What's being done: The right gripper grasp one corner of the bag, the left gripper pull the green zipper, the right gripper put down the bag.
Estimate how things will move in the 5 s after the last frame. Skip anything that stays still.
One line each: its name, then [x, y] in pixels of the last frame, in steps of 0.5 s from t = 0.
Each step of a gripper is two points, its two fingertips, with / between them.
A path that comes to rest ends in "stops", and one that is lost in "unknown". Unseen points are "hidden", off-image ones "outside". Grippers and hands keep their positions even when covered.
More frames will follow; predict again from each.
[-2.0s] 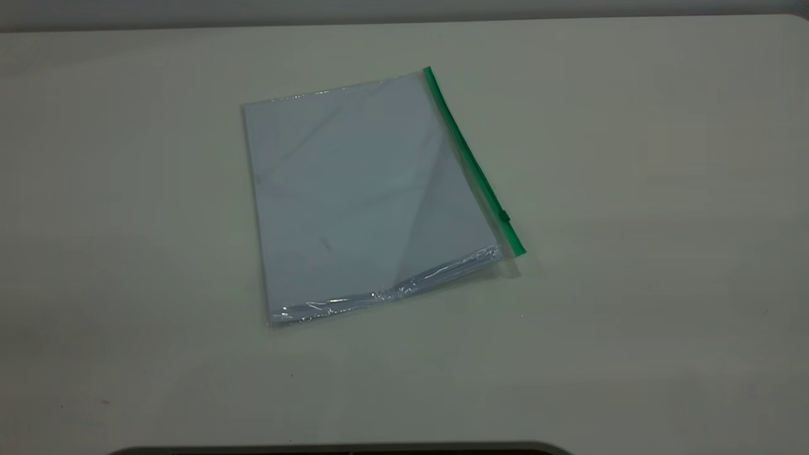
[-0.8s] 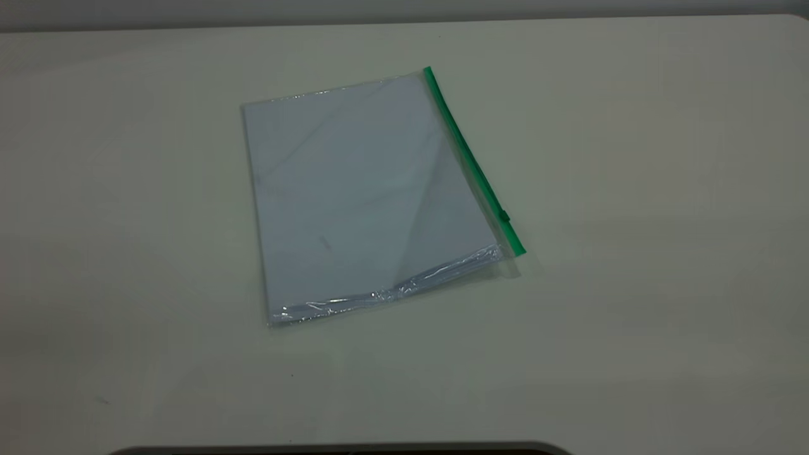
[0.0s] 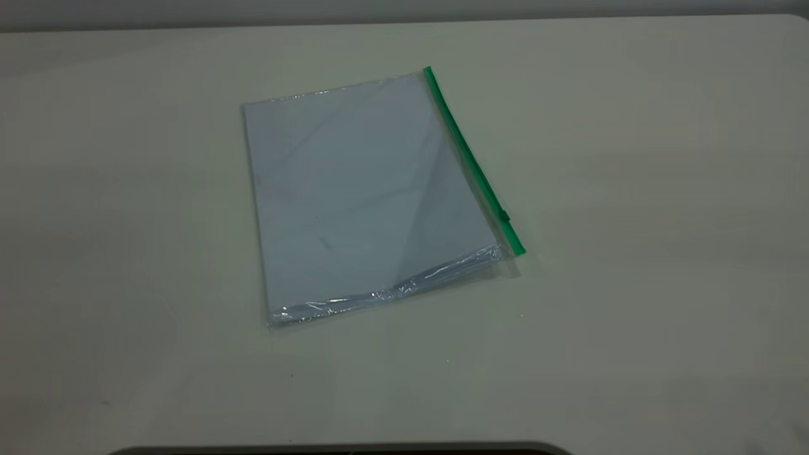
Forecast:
clear document bag with green zipper: [369, 197] [369, 197] [369, 197] [369, 197] [369, 197] [369, 197] [371, 199] [394, 217] [384, 187] [372, 189] [370, 192]
robot's left gripper: outside outside outside outside outside outside outside outside outside outside [417, 13]/[431, 33]
robot's right gripper: outside [755, 90]/[799, 104] [589, 156]/[619, 183] [542, 227]/[569, 248] [498, 239]/[525, 256] [472, 235]/[499, 252] [464, 250]/[468, 253] [515, 238]/[517, 238] [462, 92]/[464, 92] [463, 107]/[465, 107] [466, 107]/[468, 107]

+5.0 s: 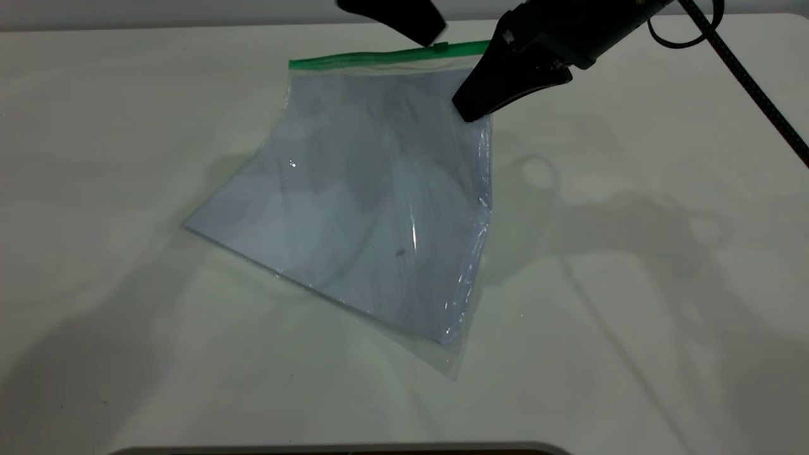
clear document bag with green zipper: [370, 192] [370, 192] [370, 192] [370, 192] [391, 189] [417, 190] [437, 185] [456, 181] [474, 175] [484, 165] [494, 155]
robot's left gripper: [424, 16]/[437, 37] [462, 31]/[473, 47] [458, 40]/[466, 54] [457, 45]/[463, 54] [463, 56]/[465, 59] [466, 54]/[469, 57] [447, 58]/[449, 61] [423, 80]/[425, 84] [395, 125]/[397, 129] [387, 139]/[390, 143] [363, 145]/[366, 151]
robot's right gripper: [466, 107]/[468, 107] [466, 107]/[468, 107] [466, 107]/[468, 107] [466, 107]/[468, 107] [487, 87]/[489, 87] [506, 69]/[507, 69] [511, 49]/[513, 50] [503, 22]/[504, 23] outside outside outside

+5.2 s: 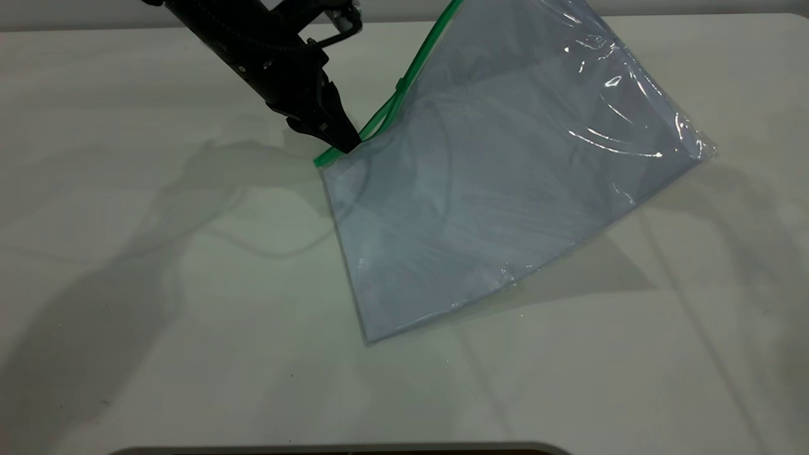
robot's left gripper: [353, 141]/[357, 147] [363, 90]/[370, 100] [402, 76]/[412, 98] [415, 93]/[424, 110] [417, 92]/[423, 102] [417, 89]/[423, 100] [418, 69]/[424, 80] [409, 76]/[415, 87] [409, 73]/[412, 79] [412, 82]/[413, 85] [408, 86]/[410, 88]

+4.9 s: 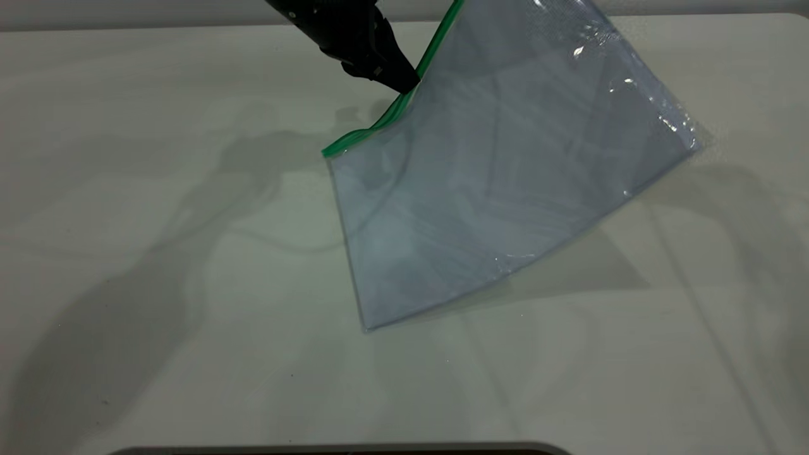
clear document bag with green zipper: [501, 140] [519, 122] [518, 122] [490, 148] [462, 175] [437, 202] [413, 230] [389, 257] [378, 269] stops
robot's left gripper: [410, 83]/[412, 86] [397, 99]/[398, 101] [364, 121]/[365, 123] [352, 108]/[356, 112] outside outside outside stops
robot's right gripper: outside outside outside outside outside [510, 52]/[529, 52] outside outside stops

